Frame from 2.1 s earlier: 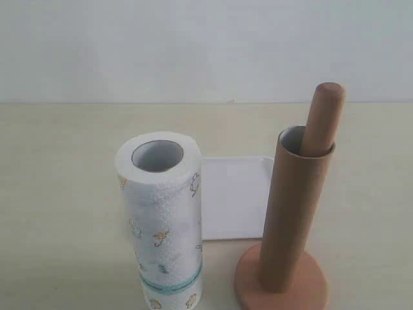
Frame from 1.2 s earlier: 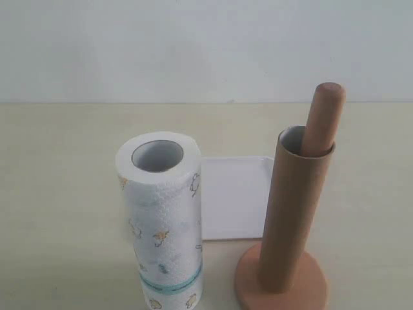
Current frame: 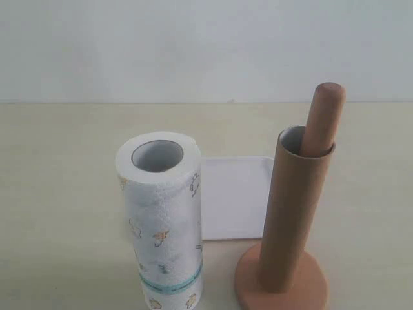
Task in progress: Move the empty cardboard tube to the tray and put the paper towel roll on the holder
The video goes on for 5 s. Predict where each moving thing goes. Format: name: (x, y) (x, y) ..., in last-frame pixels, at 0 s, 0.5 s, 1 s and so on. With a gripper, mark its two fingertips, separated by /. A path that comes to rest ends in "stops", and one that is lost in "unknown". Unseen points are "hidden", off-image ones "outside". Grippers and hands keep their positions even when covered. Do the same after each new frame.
brown cardboard tube: (293, 210) (293, 210) (293, 210) (293, 210) (293, 210) (293, 210) (293, 210) (295, 207) (301, 199) (301, 195) (301, 187)
robot's right gripper: outside outside outside outside (358, 193)/(359, 193) (311, 243)/(320, 233) (288, 269)/(340, 218) (267, 213)/(325, 171) (288, 181)/(325, 166) (272, 190)/(308, 168) (271, 185)/(306, 163)

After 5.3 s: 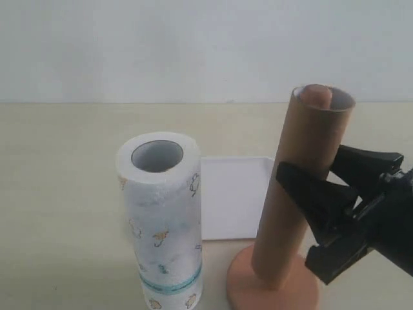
brown cardboard tube: (301, 181) hidden hidden hidden hidden (262, 67) (248, 99) (245, 145) (244, 177) (236, 191) (228, 198)
wooden paper towel holder: (285, 214) (279, 215) (275, 216) stops
robot's right gripper: (277, 172)/(314, 150) outside outside outside (320, 55)/(343, 44) (248, 51)/(265, 30) (206, 112)/(211, 86) (201, 145)/(205, 121) (199, 186)/(203, 162) (195, 195)/(200, 172) (188, 194)/(198, 168)

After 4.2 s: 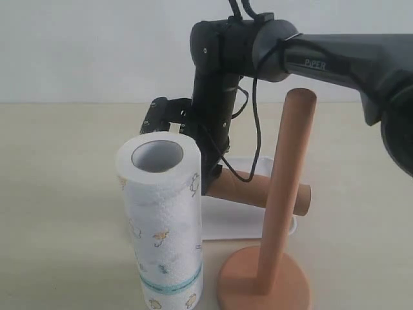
brown cardboard tube: (241, 187) (232, 194) (226, 199) (225, 194) stops
robot's right gripper: (199, 194)/(203, 170) (193, 193)/(199, 170) (187, 194)/(199, 168) (189, 151)/(194, 139) (189, 78)/(189, 77) (266, 13)/(266, 12) (363, 31)/(363, 31) outside outside stops

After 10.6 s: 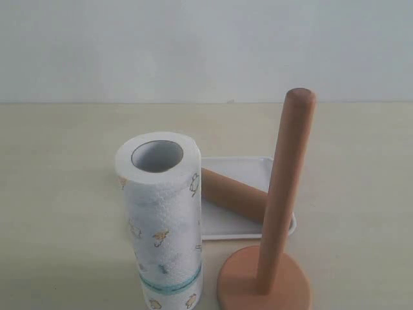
patterned paper towel roll: (164, 220) (164, 220) (164, 220) (164, 220) (164, 220) (164, 220) (164, 220) (167, 219) (173, 218) (169, 216) (172, 214)
robot's left gripper: outside (18, 182)/(21, 184) (44, 193)/(46, 196) (52, 209)/(75, 255) (49, 197)/(82, 272) (43, 193)/(85, 271) (89, 190)/(124, 258) (138, 191)/(161, 260) (166, 181)/(188, 253) (178, 188)/(201, 248) (190, 193)/(204, 236)

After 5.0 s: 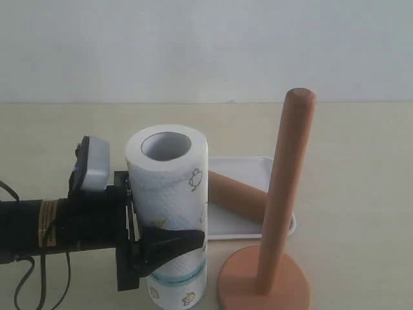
patterned paper towel roll: (172, 214) (165, 207) (119, 123) (90, 45) (134, 13) (261, 8) (312, 25) (307, 79) (291, 171) (287, 207) (286, 220)
robot's left gripper: (190, 193)/(204, 236) (191, 191)/(201, 241) (130, 95)/(153, 145) outside outside outside outside (329, 30)/(376, 75) (297, 155)/(327, 206) (294, 189)/(320, 238) (297, 198)/(325, 271)

